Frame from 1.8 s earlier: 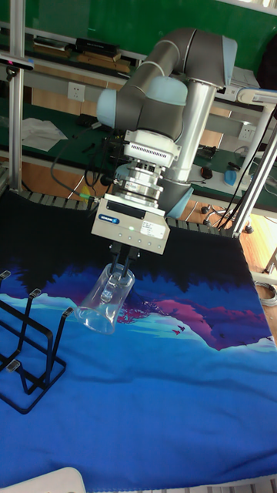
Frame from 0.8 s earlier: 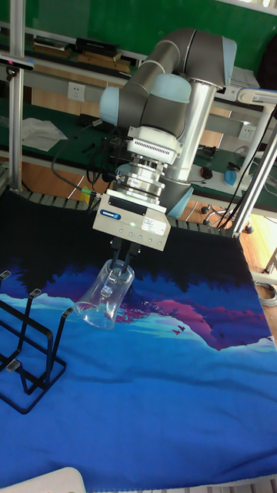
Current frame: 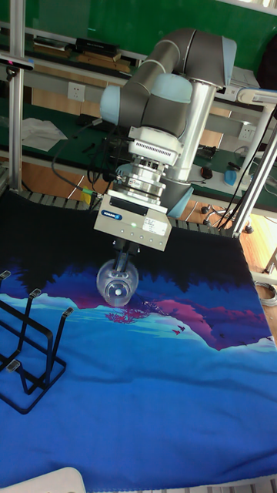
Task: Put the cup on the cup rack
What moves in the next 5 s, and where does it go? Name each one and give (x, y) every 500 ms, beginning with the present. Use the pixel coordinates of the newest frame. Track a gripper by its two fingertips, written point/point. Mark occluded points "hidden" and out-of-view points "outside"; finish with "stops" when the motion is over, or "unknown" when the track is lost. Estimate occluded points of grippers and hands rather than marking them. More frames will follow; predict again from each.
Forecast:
clear glass mug: (117, 283) (130, 272) (142, 260) (145, 257) stops
parallel gripper with black fingers: (116, 270)/(122, 272) (119, 270)/(124, 272) (121, 271)/(126, 272) (124, 273)/(129, 274) (127, 276)/(132, 276) (133, 268)/(138, 269) (138, 260)/(143, 261) (144, 254)/(150, 254) (155, 250)/(160, 250) (161, 246)/(165, 246) (159, 241)/(164, 241)

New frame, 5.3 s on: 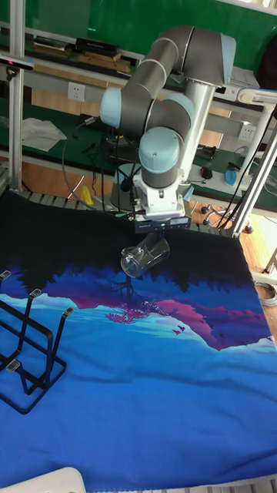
clear glass mug: (145, 257) (146, 252) (147, 251) (147, 251) (147, 251) (143, 253) (138, 254) (136, 254) (135, 253) (133, 252) (129, 251)
parallel gripper with black fingers: (159, 238)/(163, 238) (162, 238)/(167, 238) (164, 235)/(168, 235) (165, 232)/(169, 232) (166, 229)/(171, 229) (161, 235)/(166, 235) (157, 241)/(162, 241) (153, 242)/(158, 242) (148, 242)/(153, 243) (143, 244)/(148, 245) (134, 248)/(139, 249)

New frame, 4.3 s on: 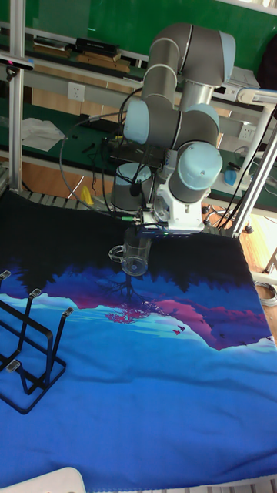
clear glass mug: (134, 252) (131, 252) (127, 251) (125, 251) (125, 251) (125, 251) (124, 251) (122, 250) (120, 250) (118, 251) (117, 251)
parallel gripper with black fingers: (147, 243)/(151, 243) (138, 246)/(142, 247) (129, 250)/(133, 251) (122, 253)/(126, 254) (129, 248)/(133, 249) (136, 242)/(140, 243) (140, 237)/(145, 238) (135, 235)/(139, 235) (130, 233)/(135, 234) (128, 232)/(133, 233) (130, 230)/(135, 231)

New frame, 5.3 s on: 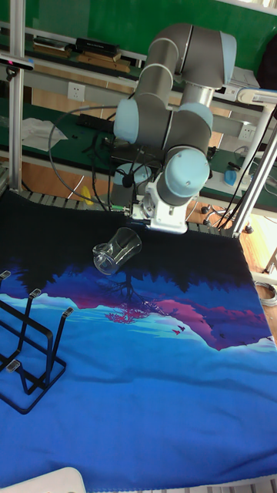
clear glass mug: (117, 251) (109, 256) (101, 260) (88, 268) (74, 277) (70, 280) (67, 283) (68, 284) (69, 284) (68, 284) (66, 281)
parallel gripper with black fingers: (132, 229)/(136, 230) (123, 236)/(128, 237) (114, 243)/(119, 244) (102, 251)/(107, 253) (96, 257)/(100, 259) (104, 256)/(108, 257) (108, 256)/(112, 257) (94, 261)/(99, 262) (81, 266)/(86, 268) (78, 268)/(83, 270) (90, 266)/(95, 267)

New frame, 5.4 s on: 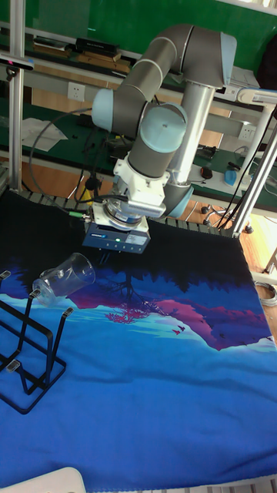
clear glass mug: (64, 279) (64, 279) (64, 280) (64, 280) (63, 278) (63, 276) (67, 278) (73, 280) (75, 281) stops
parallel gripper with black fingers: (100, 263)/(104, 264) (90, 256)/(95, 257) (83, 254)/(88, 255) (80, 256)/(84, 256) (82, 256)/(86, 257) (84, 256)/(88, 257) (88, 256)/(93, 256) (94, 255)/(99, 256) (96, 256)/(100, 256) (95, 257)/(99, 258) (94, 259)/(99, 259)

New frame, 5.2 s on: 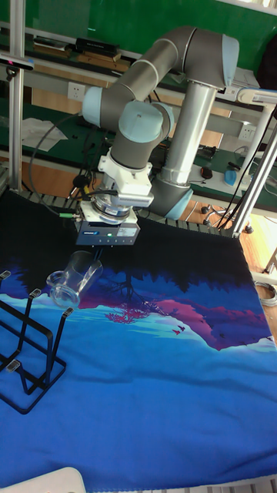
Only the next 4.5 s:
clear glass mug: (75, 280) (77, 280) (78, 280) (80, 279) (80, 279) (79, 278) (79, 278) (80, 277) (83, 275) (84, 274)
parallel gripper with black fingers: (93, 260)/(98, 260) (90, 258)/(95, 258) (87, 256)/(92, 256) (84, 254)/(89, 254) (82, 252)/(87, 253) (80, 250)/(85, 251) (79, 250)/(84, 250) (79, 249)/(83, 250) stops

